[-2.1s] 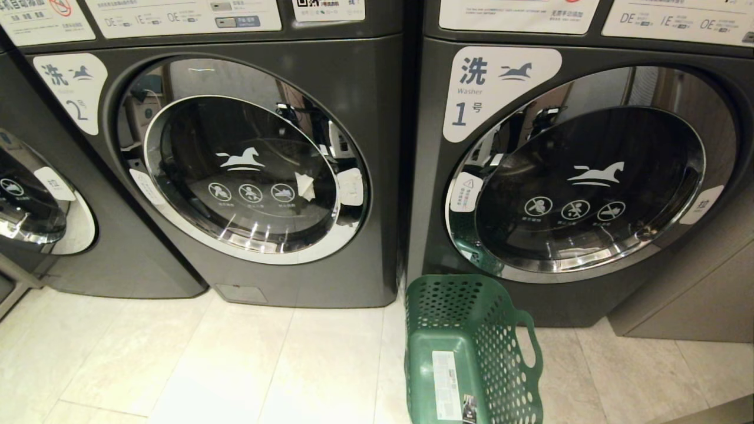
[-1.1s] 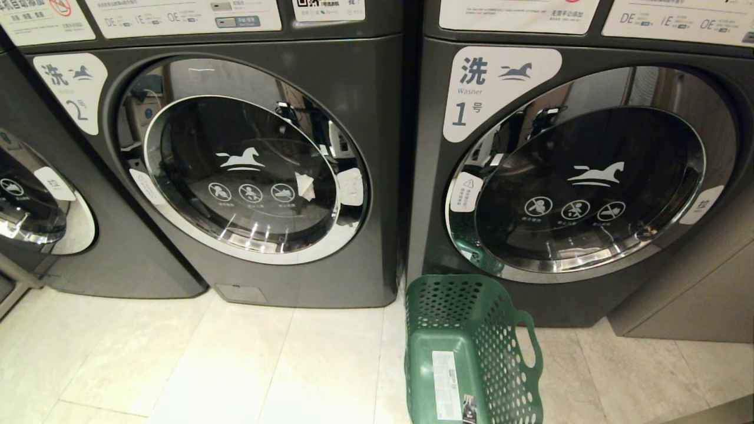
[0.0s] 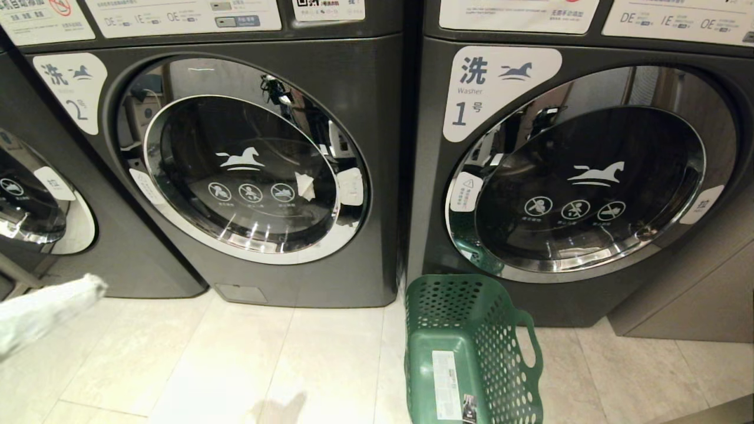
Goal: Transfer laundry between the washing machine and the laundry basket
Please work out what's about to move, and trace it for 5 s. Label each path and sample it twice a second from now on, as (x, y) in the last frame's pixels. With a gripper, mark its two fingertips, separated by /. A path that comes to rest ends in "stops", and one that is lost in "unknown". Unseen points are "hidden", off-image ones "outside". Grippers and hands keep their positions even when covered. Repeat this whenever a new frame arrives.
robot's left gripper: (105, 280)/(109, 281) (217, 244)/(244, 249) (254, 224)/(287, 239) (280, 203)/(313, 220) (295, 204)/(327, 220) (305, 199)/(336, 215) (323, 193)/(354, 209) (327, 192)/(358, 207) (332, 191)/(362, 205) (335, 190)/(363, 205) (329, 191)/(356, 206)

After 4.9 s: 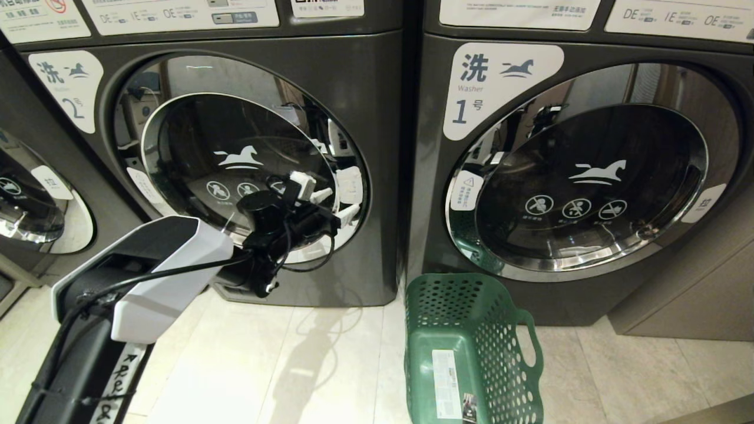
robot's left gripper: (330, 191)/(357, 206) (330, 189)/(357, 205) (338, 190)/(365, 207) (341, 193)/(366, 211) (341, 193)/(365, 211) (341, 192)/(363, 211) (345, 190)/(365, 209) (350, 190)/(369, 210) (356, 192)/(372, 214) (367, 196)/(379, 221) (370, 197)/(381, 225)

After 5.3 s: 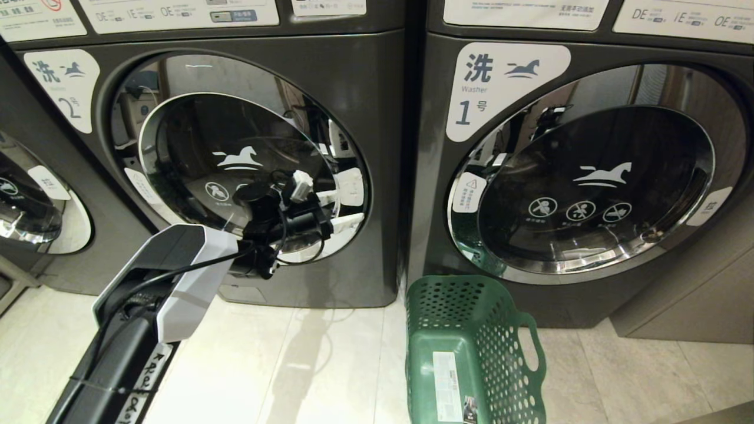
round chrome and glass washer door: (245, 164) (244, 165) (242, 167) (241, 170) (239, 173) (236, 176) (232, 178) (231, 179) (224, 185) (208, 200) (191, 212)
robot's left gripper: (370, 199)/(381, 227) (370, 200)/(381, 228) (369, 205)/(380, 234) (370, 212)/(381, 242) (368, 211)/(379, 241) (360, 214)/(373, 243) (337, 217)/(351, 244) (324, 213)/(338, 239) (306, 220)/(322, 246) (219, 223)/(241, 251) (174, 211)/(201, 240)

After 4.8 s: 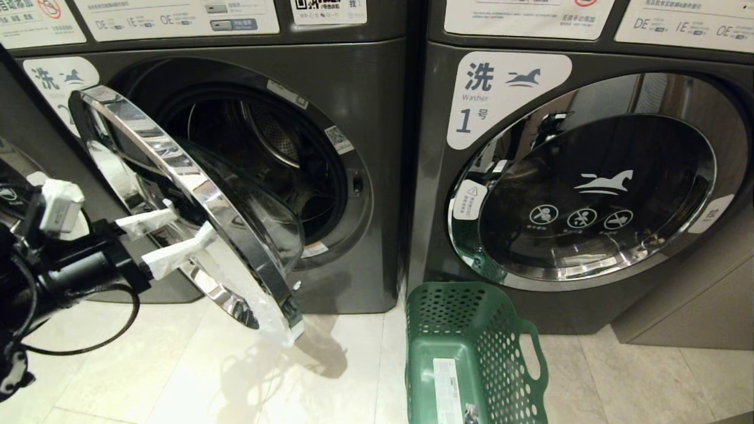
round chrome and glass washer door: (191, 212) (191, 212) (184, 217) (175, 223) (167, 228) (163, 231) (163, 231) (163, 231) (163, 231) (152, 237) (118, 251)
robot's left gripper: (185, 214)/(210, 243) (170, 211)/(198, 240) (22, 217)/(73, 233) outside outside outside outside (145, 37)/(148, 38) (181, 149)/(183, 150) (147, 168)/(149, 169) (39, 187)/(42, 188)

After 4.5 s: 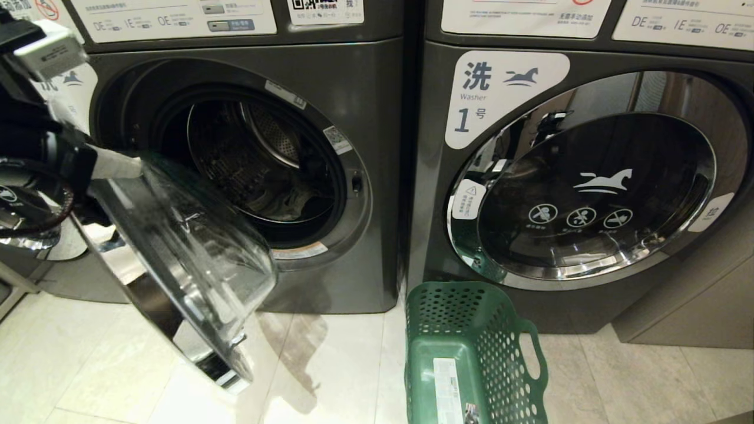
round chrome and glass washer door: (151, 238) (116, 252) (81, 266) (46, 276) (16, 271) (3, 258) (7, 240) stops
robot's left gripper: (142, 169)/(144, 170) (30, 187)/(33, 189) outside outside outside outside outside (83, 270)/(85, 270) outside outside outside

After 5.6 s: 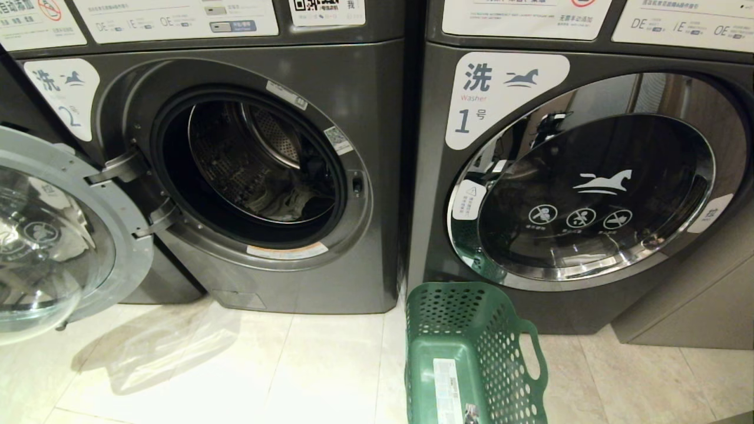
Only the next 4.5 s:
round chrome and glass washer door: (12, 237) (12, 237) (18, 240) (32, 248) (39, 253) (48, 256) (75, 257) (110, 258) (144, 258) (178, 259)

